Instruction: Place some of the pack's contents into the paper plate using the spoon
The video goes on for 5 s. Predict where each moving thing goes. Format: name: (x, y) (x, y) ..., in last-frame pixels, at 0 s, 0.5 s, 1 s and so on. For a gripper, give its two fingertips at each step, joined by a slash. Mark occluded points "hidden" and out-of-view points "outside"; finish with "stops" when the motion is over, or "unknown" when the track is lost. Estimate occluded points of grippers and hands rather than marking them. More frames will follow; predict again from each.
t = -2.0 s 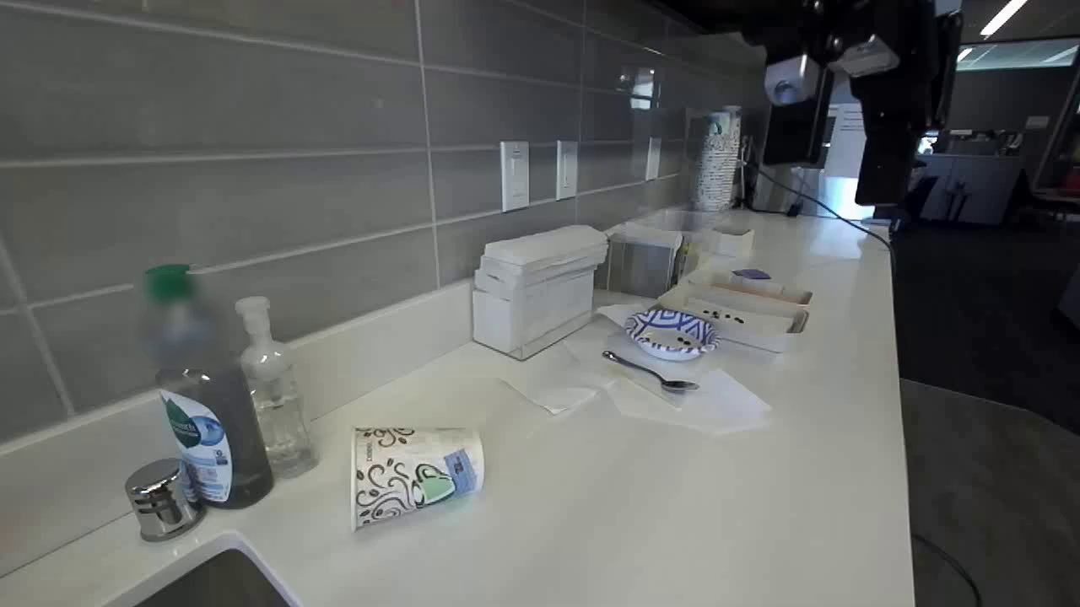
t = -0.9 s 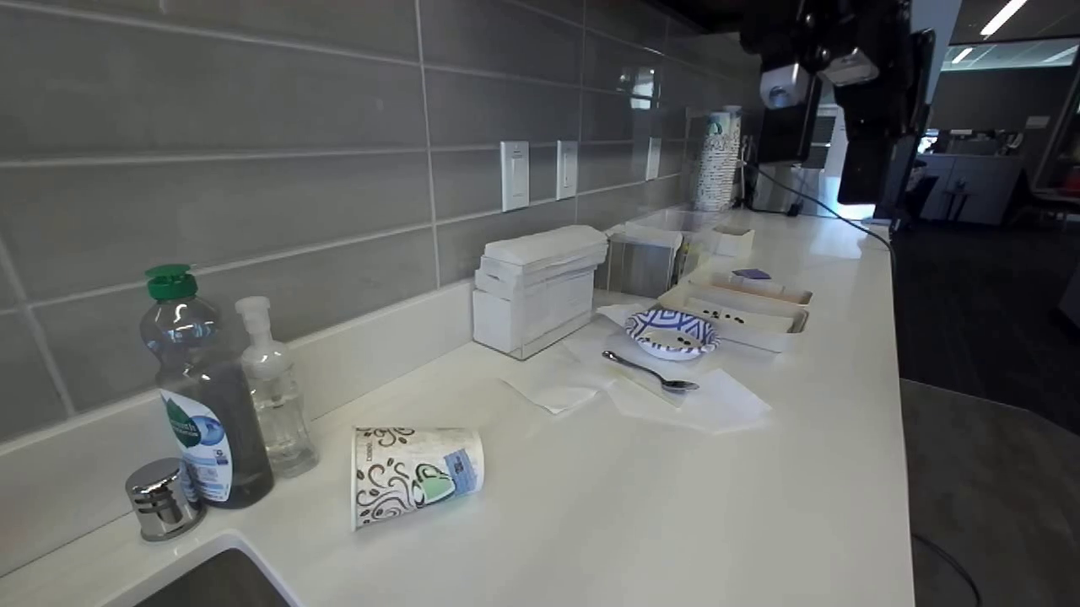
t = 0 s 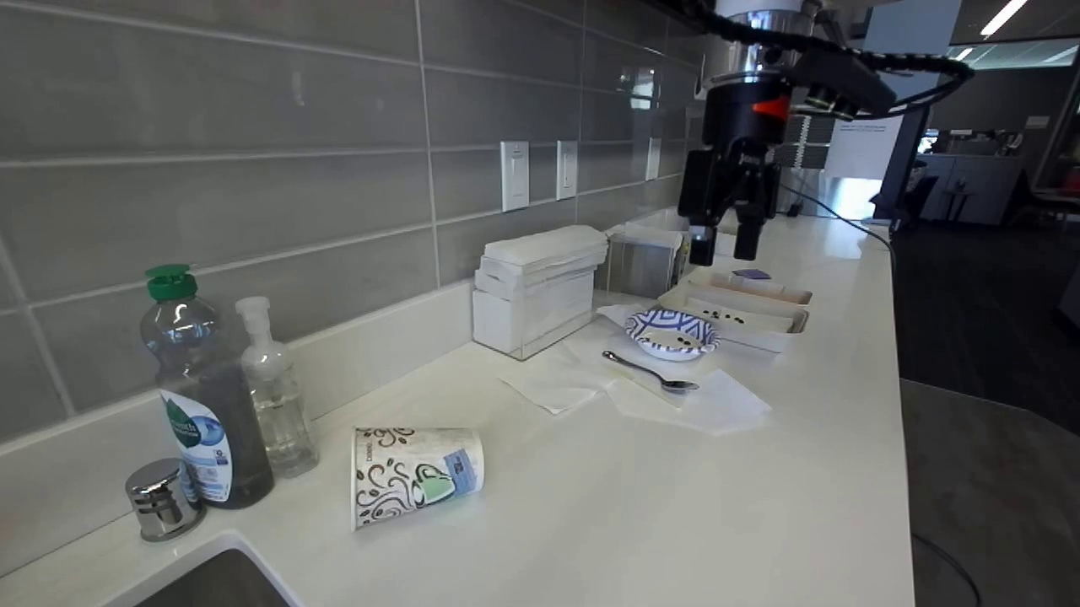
gripper: (745, 261)/(705, 267) (734, 278)/(698, 292) (727, 302)/(691, 318) (724, 301)/(690, 321) (701, 333)/(676, 351) (677, 352)/(653, 366) (662, 362)/(644, 371) (663, 366)/(650, 372) (657, 368)/(648, 373) (655, 374)/(647, 378) (641, 367)/(637, 369)

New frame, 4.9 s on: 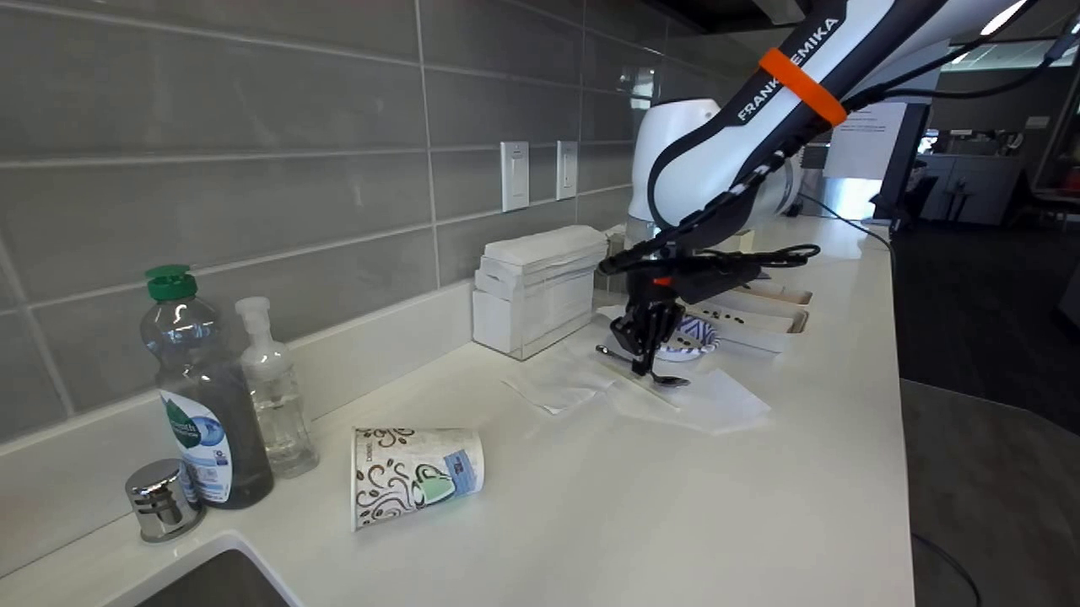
metal spoon: (643, 366) (661, 292) (686, 231) (720, 216) (740, 226) (743, 248) (735, 258) (728, 264) (716, 278) (711, 292) (707, 295)
gripper: (644, 371)/(641, 373) (632, 308)/(628, 310) (697, 225)/(693, 226) (706, 216)/(702, 217) (732, 224)/(728, 225) (746, 245)/(742, 246) (728, 254)/(725, 255) (728, 258)/(724, 259) (719, 269)/(715, 269) (717, 282)/(713, 282) (712, 285)/(708, 285)

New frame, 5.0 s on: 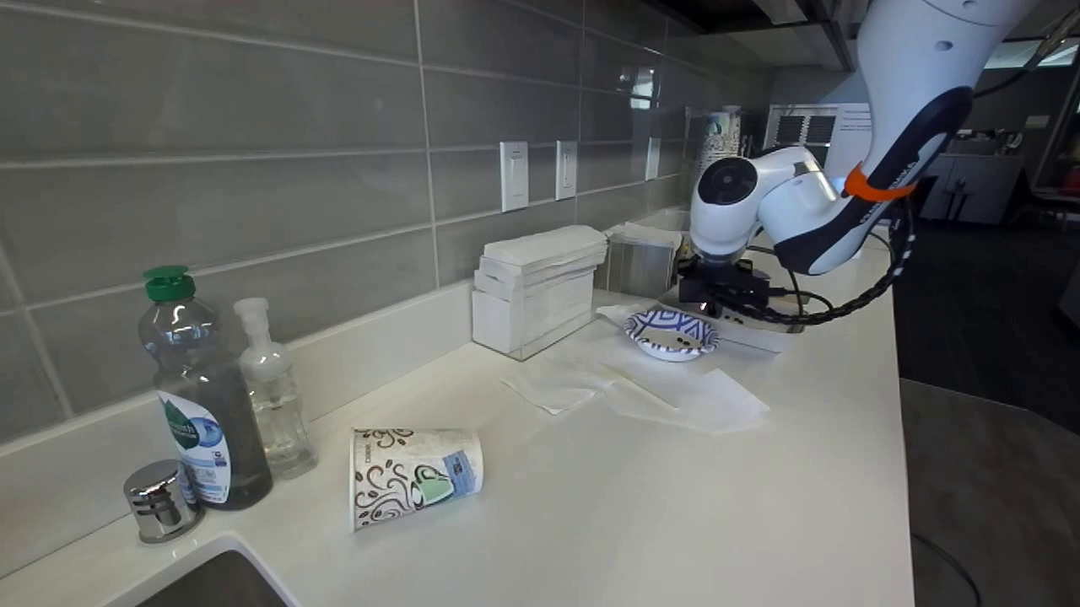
metal spoon: (707, 295) (707, 297) (706, 299) (705, 302) (700, 300) (697, 298) (694, 298) (690, 298) stops
small white napkin: (555, 386) (555, 386) (555, 387) (554, 388) (550, 391) (550, 391) (547, 395) (544, 397) (540, 400) stops
gripper: (712, 285)/(708, 285) (705, 280)/(701, 280) (703, 283)/(699, 284) (701, 286)/(697, 287) (695, 288)/(691, 289) (696, 291)/(692, 291) (693, 296)/(689, 296) (692, 302)/(688, 302) (691, 308)/(686, 308) stops

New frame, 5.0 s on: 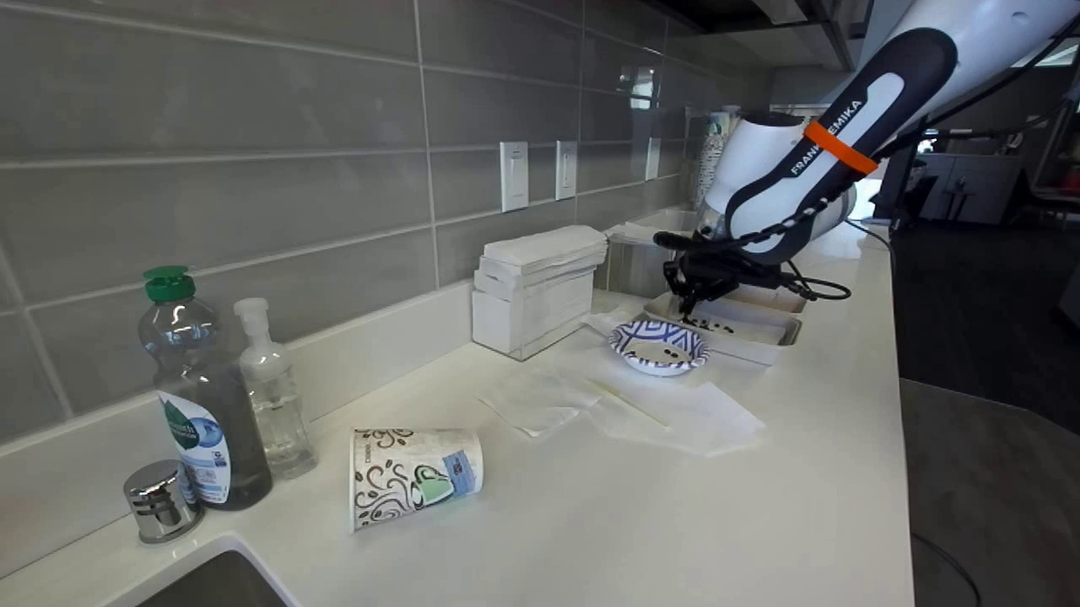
metal spoon: (683, 293) (682, 278) (668, 281) (663, 285) (665, 287) (668, 290) (670, 296) (670, 297) (660, 273) (658, 268) (638, 300)
gripper: (686, 312)/(682, 311) (687, 285)/(683, 284) (674, 284)/(669, 283) (654, 290)/(650, 290) (667, 275)/(662, 275) (676, 257)/(671, 258) (681, 242)/(676, 244) (674, 254)/(669, 255) (657, 256)/(652, 257) (660, 262)/(655, 262) (636, 303)/(631, 304)

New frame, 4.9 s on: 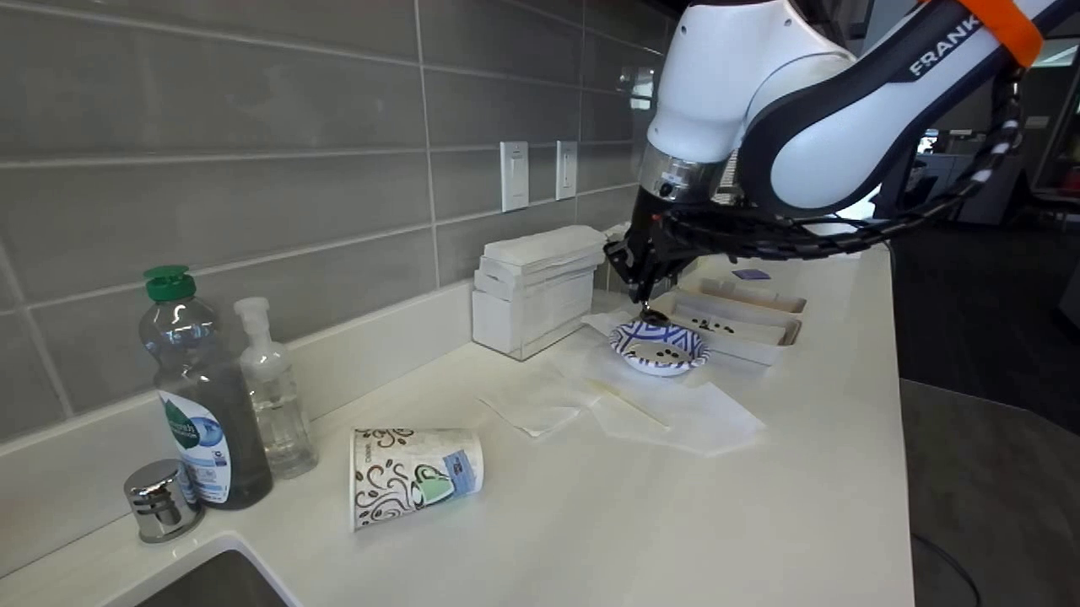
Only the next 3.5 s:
metal spoon: (641, 295) (620, 332) (604, 361) (595, 373) (585, 385) stops
gripper: (642, 295)/(637, 296) (618, 338)/(613, 339) (602, 361)/(597, 362) (592, 387)/(587, 388) (588, 389)/(579, 391) (593, 382)/(553, 392) (582, 352)/(519, 370) (663, 278)/(605, 299)

